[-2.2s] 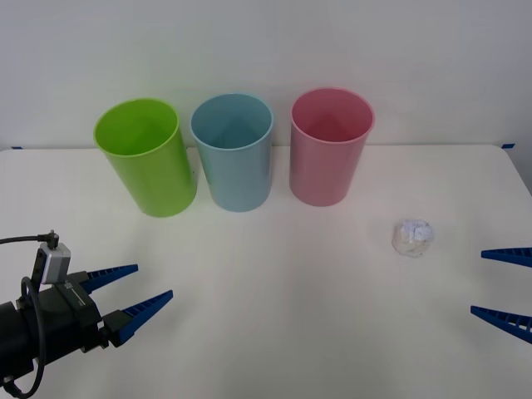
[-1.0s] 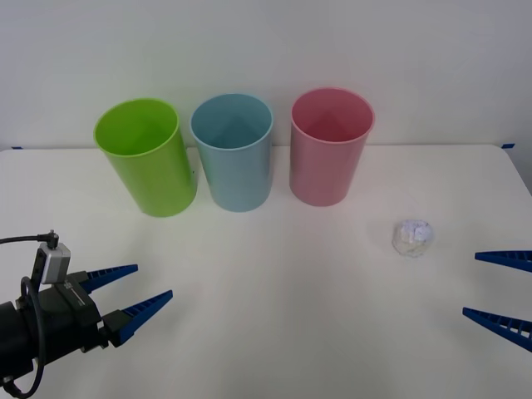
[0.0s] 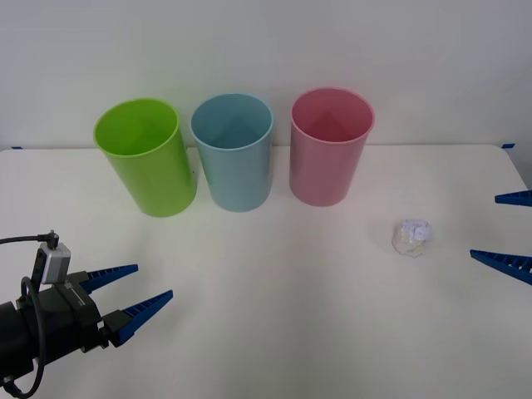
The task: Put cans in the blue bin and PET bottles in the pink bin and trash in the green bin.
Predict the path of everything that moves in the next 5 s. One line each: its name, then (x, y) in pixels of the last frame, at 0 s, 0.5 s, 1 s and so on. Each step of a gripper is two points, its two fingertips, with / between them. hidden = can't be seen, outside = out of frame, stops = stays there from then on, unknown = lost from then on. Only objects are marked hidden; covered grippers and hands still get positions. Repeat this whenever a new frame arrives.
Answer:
robot's right gripper: (478, 251)/(500, 202) (479, 241)/(507, 195) (472, 240)/(505, 200) (453, 236)/(485, 203) (429, 243)/(463, 215) (416, 244)/(450, 217) (401, 247)/(433, 222) (394, 250)/(426, 225) (394, 250)/(425, 226) (393, 251)/(424, 226) (404, 243)/(416, 233)

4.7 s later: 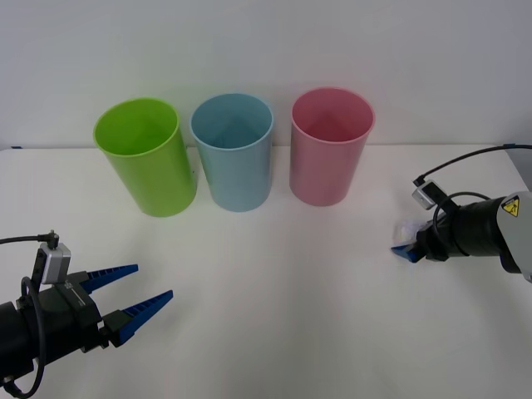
crumpled white paper ball: (413, 237) (418, 238) (424, 238) (424, 234) (412, 221) (403, 177) (373, 128) (305, 75) (230, 52) (168, 51) (134, 58)
robot's right gripper: (394, 249)/(422, 227) (407, 241)/(413, 236) (404, 240)/(411, 235) (418, 248)/(425, 242) (397, 225)/(403, 219) (388, 184)/(394, 178) (359, 131)/(365, 125) (289, 75)/(296, 70) (215, 53)/(224, 49) (151, 51)/(161, 47) (117, 61)/(128, 57)

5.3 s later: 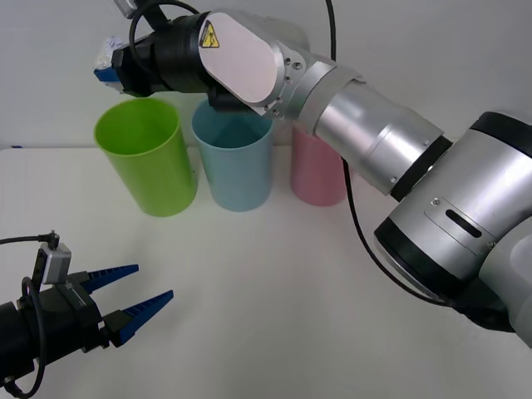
crumpled white paper ball: (119, 64) (114, 72) (125, 87) (136, 103) (137, 109) (144, 131) hidden hidden hidden hidden hidden
robot's right gripper: (107, 69)/(117, 64) (102, 77)/(112, 71) (118, 92)/(128, 85) (124, 107)/(132, 101) (125, 112)/(133, 105) (111, 122)/(146, 95) (108, 125)/(149, 93) (93, 97)/(138, 65) (108, 33)/(158, 6) (211, 55)/(254, 19) (332, 146)/(365, 100)

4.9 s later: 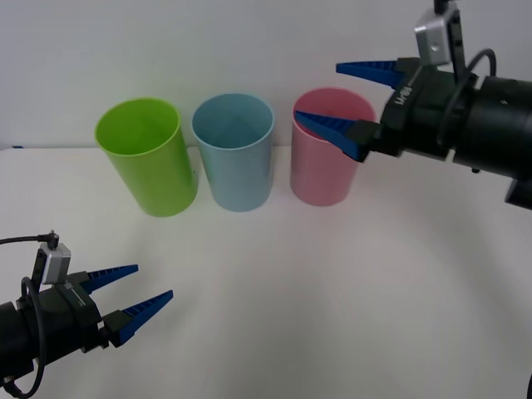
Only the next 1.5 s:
robot's right gripper: (302, 114)/(338, 71) (383, 225)/(409, 171) (405, 299)/(425, 240) (420, 334)/(433, 270)

